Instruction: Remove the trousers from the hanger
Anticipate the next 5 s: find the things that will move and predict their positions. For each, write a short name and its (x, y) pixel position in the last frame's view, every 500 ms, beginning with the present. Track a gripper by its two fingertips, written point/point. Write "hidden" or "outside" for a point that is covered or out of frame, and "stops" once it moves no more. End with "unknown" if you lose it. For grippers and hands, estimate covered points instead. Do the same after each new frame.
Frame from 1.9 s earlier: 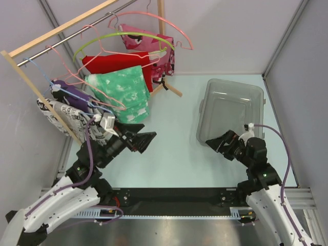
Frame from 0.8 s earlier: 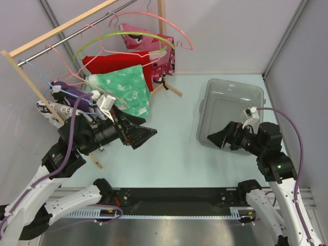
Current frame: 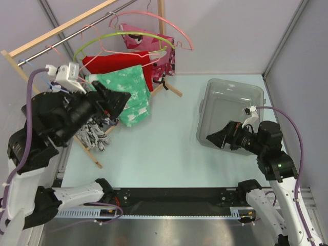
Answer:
purple camouflage trousers: (83, 103) (85, 103) (86, 103) (86, 103) (86, 103) (88, 104) (93, 109) (96, 111) (99, 111) (97, 107) (90, 102)
pink wire hanger: (86, 85) (86, 85) (85, 86) (85, 87) (85, 87) (84, 89) (80, 89) (76, 89) (80, 91) (86, 90) (88, 87)
robot's left gripper: (112, 93)/(130, 93) (90, 86)/(108, 77) (81, 86)/(96, 74) (82, 82)/(92, 72) (81, 81)/(87, 73) (81, 78)/(81, 77) (76, 78)/(76, 78) (68, 78)/(68, 78) (75, 82)/(75, 82) (82, 81)/(85, 79) (75, 85)/(89, 72)
robot's right gripper: (207, 136)/(219, 136) (207, 136)/(218, 136) (206, 136)/(217, 136) (207, 137)/(217, 137) (207, 137)/(217, 137) (207, 137)/(217, 137) (207, 136)/(217, 136) (207, 136)/(217, 136) (197, 130)/(207, 128) (157, 114)/(167, 109) (122, 97)/(128, 93)

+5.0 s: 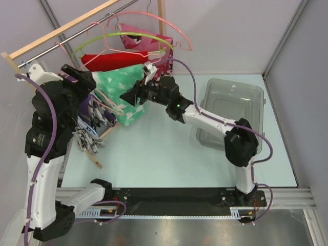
purple camouflage trousers: (90, 102) (93, 103) (97, 100) (96, 106) (95, 106) (96, 106) (96, 107) (95, 107) (96, 109) (98, 108) (99, 108)
pink wire hanger: (88, 87) (91, 84) (97, 74) (90, 87) (91, 85) (92, 84) (91, 85) (89, 89) (87, 90) stops
robot's left gripper: (74, 86)/(89, 72) (69, 87)/(82, 72) (74, 85)/(89, 69) (88, 83)/(95, 70) (86, 82)/(89, 76) (86, 75)/(88, 71) (87, 73)/(87, 73) (84, 74)/(84, 74) (82, 73)/(82, 73) (82, 77)/(82, 77) (84, 77)/(84, 77)
robot's right gripper: (121, 96)/(127, 92) (114, 80)/(121, 77) (127, 72)/(135, 70) (128, 83)/(139, 79) (140, 95)/(151, 91) (149, 102)/(160, 97) (159, 100)/(170, 96) (159, 101)/(171, 97) (159, 101)/(172, 97) (146, 105)/(157, 99) (101, 114)/(109, 104)

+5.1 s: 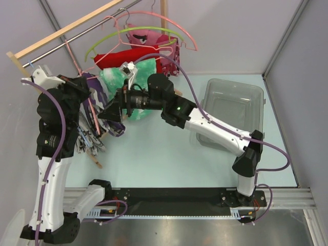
purple camouflage trousers: (99, 108) (99, 108) (99, 108) (95, 104) (93, 101) (92, 101) (87, 96) (83, 90) (83, 90) (88, 92) (107, 109)
pink wire hanger: (86, 92) (84, 92) (84, 92) (85, 89) (87, 87) (87, 87) (83, 87) (84, 83) (84, 82) (89, 82) (98, 86)
robot's left gripper: (84, 77)/(84, 77) (83, 77)/(83, 77) (83, 77)/(83, 77) (84, 83)/(92, 75) (86, 85)/(92, 73) (89, 79)/(90, 78) (86, 79)/(86, 79) (88, 75)/(88, 75) (90, 76)/(90, 76) (93, 74)/(93, 74) (107, 79)/(107, 79)
robot's right gripper: (98, 116)/(106, 107) (89, 123)/(94, 116) (86, 129)/(88, 126) (101, 129)/(101, 129) (107, 127)/(107, 127) (109, 126)/(109, 126) (108, 125)/(108, 125) (106, 123)/(106, 123) (106, 125)/(106, 125) (106, 125)/(106, 125) (113, 133)/(113, 133)

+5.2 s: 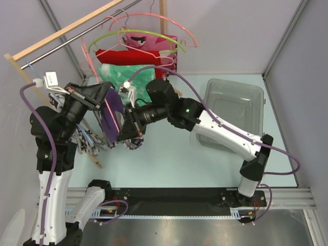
purple camouflage trousers: (117, 117) (134, 122) (152, 127) (156, 125) (166, 125) (162, 126) (160, 123) (160, 118) (162, 111) (163, 106) (161, 102)
pink wire hanger: (101, 88) (124, 89) (148, 90) (152, 88) (159, 88) (160, 87) (160, 87) (160, 86) (156, 85) (151, 85) (143, 86)
robot's left gripper: (110, 82)/(110, 82) (129, 86)/(129, 86) (158, 87)/(158, 87) (162, 77)/(162, 77) (167, 78)/(167, 78) (170, 78)/(170, 78) (169, 77)/(169, 77) (169, 77)/(169, 77) (167, 77)/(167, 77) (158, 76)/(158, 75) (151, 80)/(151, 80)
robot's right gripper: (117, 138)/(117, 138) (125, 146)/(125, 146) (143, 144)/(147, 139) (171, 148)/(184, 133) (168, 150)/(182, 132) (168, 143)/(180, 129) (173, 132)/(179, 126) (170, 121)/(174, 118) (173, 111)/(173, 111) (174, 98)/(174, 98) (171, 84)/(171, 84)

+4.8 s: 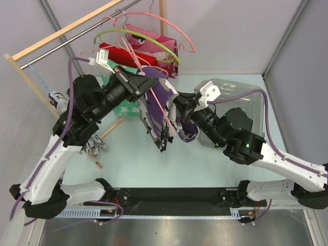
purple camouflage trousers: (163, 107) (156, 92) (152, 85) (145, 88) (148, 92) (160, 100) (174, 100) (227, 95) (240, 99) (194, 106) (244, 95)
pink wire hanger: (149, 87) (133, 85) (128, 82) (119, 87) (118, 90) (122, 94) (124, 99) (107, 114) (113, 115) (121, 112) (127, 110)
robot's left gripper: (157, 79)/(157, 79) (143, 82)/(143, 82) (137, 84)/(137, 84) (130, 89)/(130, 89) (127, 95)/(127, 95) (129, 105)/(129, 105) (131, 105)/(131, 105) (125, 112)/(125, 112) (129, 115)/(129, 115) (138, 114)/(138, 114) (144, 113)/(144, 113)
robot's right gripper: (172, 91)/(172, 91) (169, 71)/(169, 71) (165, 63)/(165, 62) (157, 63)/(157, 63) (166, 73)/(166, 73) (193, 83)/(193, 83) (208, 75)/(208, 75) (265, 64)/(265, 64) (281, 67)/(281, 67) (219, 80)/(219, 80) (267, 64)/(267, 64)

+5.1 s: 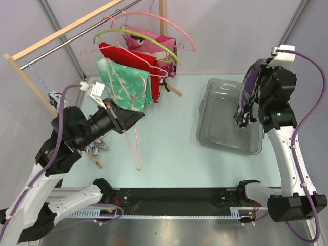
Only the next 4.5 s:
purple camouflage trousers: (252, 93) (240, 101) (243, 104) (223, 114) (226, 114) stops
pink wire hanger: (129, 110) (130, 110) (131, 110) (130, 110) (127, 112) (120, 116) (115, 115) (109, 111) (105, 108) (103, 98)
robot's left gripper: (144, 113)/(144, 113) (146, 114)/(146, 114) (147, 115)/(147, 115) (146, 115)/(146, 115) (142, 114)/(142, 114) (134, 112)/(134, 112) (129, 109)/(129, 109) (126, 109)/(126, 108) (124, 107)/(125, 106) (115, 112)/(120, 110)
robot's right gripper: (269, 65)/(269, 65) (264, 80)/(265, 80) (259, 81)/(260, 81) (221, 92)/(222, 92) (211, 96)/(229, 95) (175, 137)/(190, 124) (144, 161)/(152, 145) (135, 155)/(140, 147) (137, 146)/(137, 146) (140, 134)/(140, 134)

